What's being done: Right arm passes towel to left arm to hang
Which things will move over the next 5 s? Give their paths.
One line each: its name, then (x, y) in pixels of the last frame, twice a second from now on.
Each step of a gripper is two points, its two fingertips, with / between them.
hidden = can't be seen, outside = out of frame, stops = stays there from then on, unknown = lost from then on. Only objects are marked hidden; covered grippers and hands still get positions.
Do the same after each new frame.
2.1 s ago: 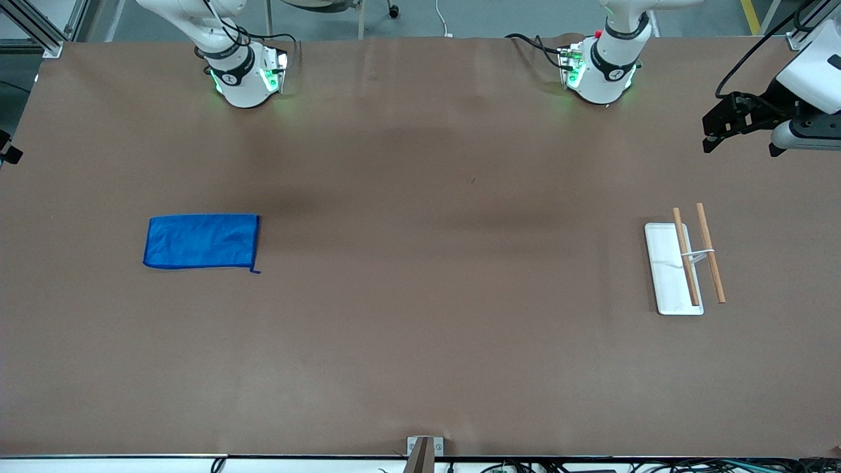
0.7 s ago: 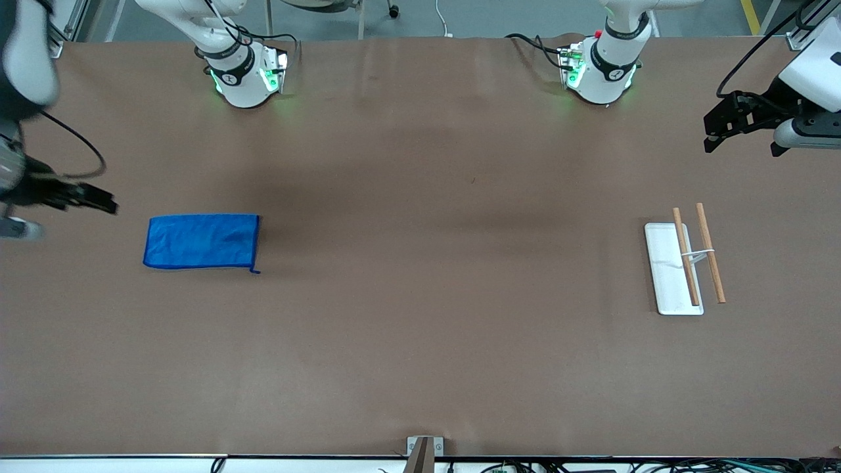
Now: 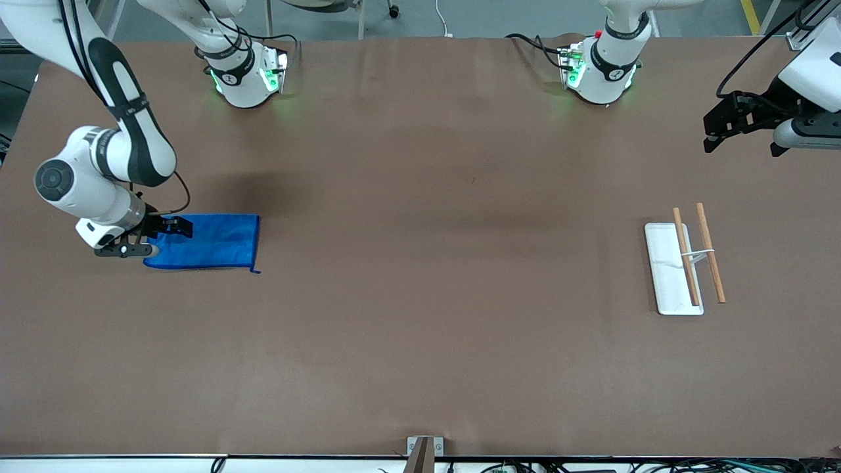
blue towel: (202, 242) (202, 242) (203, 242) (205, 241) (203, 237) (160, 223) (245, 205) (330, 187) (405, 172) (440, 171) (462, 174)
robot's left gripper: (708, 148)/(769, 152) (708, 149)/(769, 152) (708, 149)/(769, 152) (708, 149)/(769, 152) (708, 149)/(769, 152) (707, 149)/(769, 152) (646, 151)/(695, 164) (541, 179)/(565, 197) (502, 193)/(502, 208) (474, 165)/(461, 181) (486, 168)/(460, 178)
robot's right gripper: (155, 235)/(187, 234) (164, 244)/(193, 243) (172, 246)/(194, 246) (185, 245)/(187, 245) (175, 234)/(176, 234) (150, 220)/(151, 220) (230, 219)/(231, 219) (324, 190)/(325, 190) (403, 152)/(404, 151) (450, 155)/(451, 155) (471, 162)/(471, 162)

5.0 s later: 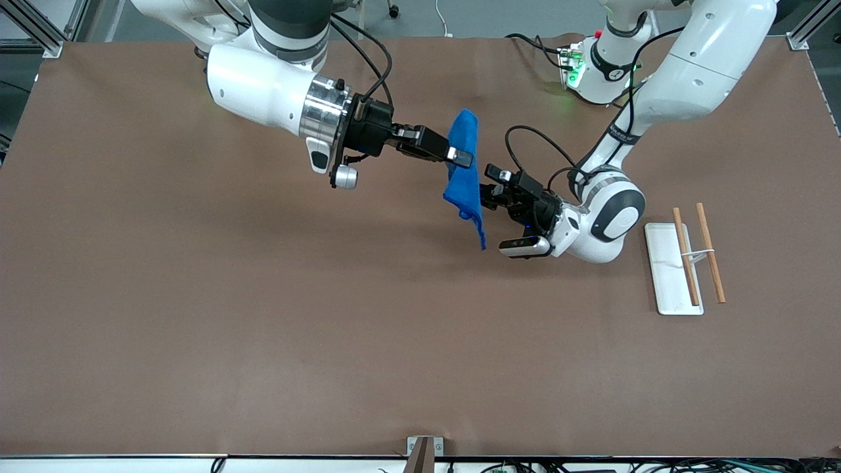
blue towel: (463, 175) (464, 176) (469, 166) (472, 167) (475, 169) (477, 175) (497, 192) (560, 217) (600, 230) (675, 238) (690, 253)
robot's left gripper: (486, 168)/(460, 179) (493, 182)/(463, 192) (495, 205)/(463, 214) (486, 185)/(453, 194) (490, 177)/(470, 184) (497, 182)/(496, 182) (504, 183)/(504, 184) (556, 197)/(556, 197) (621, 216)/(622, 215) (687, 225)/(688, 224) (711, 236)/(712, 236)
robot's right gripper: (471, 162)/(471, 162) (471, 163)/(471, 163) (474, 152)/(474, 152) (474, 152)/(474, 152) (473, 154)/(473, 154) (473, 154)/(473, 154) (439, 179)/(449, 181) (291, 207)/(320, 211) (109, 206)/(146, 214) outside/(29, 165) outside/(23, 157)

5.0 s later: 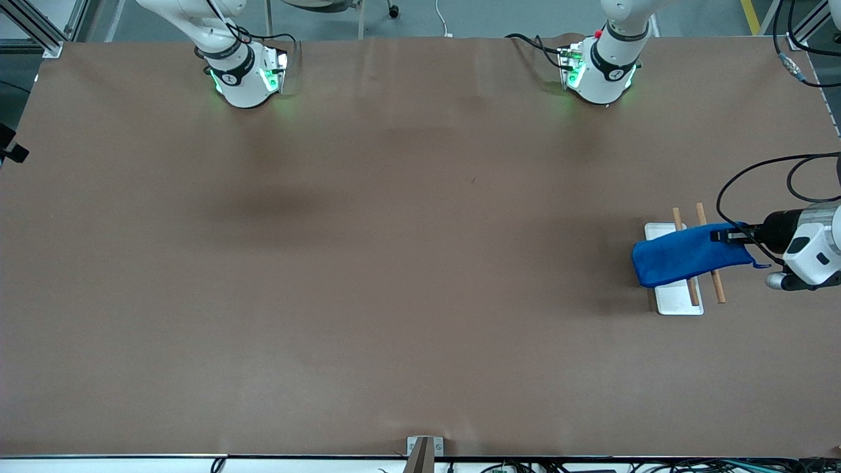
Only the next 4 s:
robot's left gripper: (712, 236)/(713, 236) (737, 235)/(739, 235) (755, 243)/(757, 243) (751, 248)/(765, 250) (761, 248)/(793, 253) (762, 234)/(808, 232) (738, 187)/(795, 187) (732, 167)/(795, 169) (708, 152)/(771, 154)

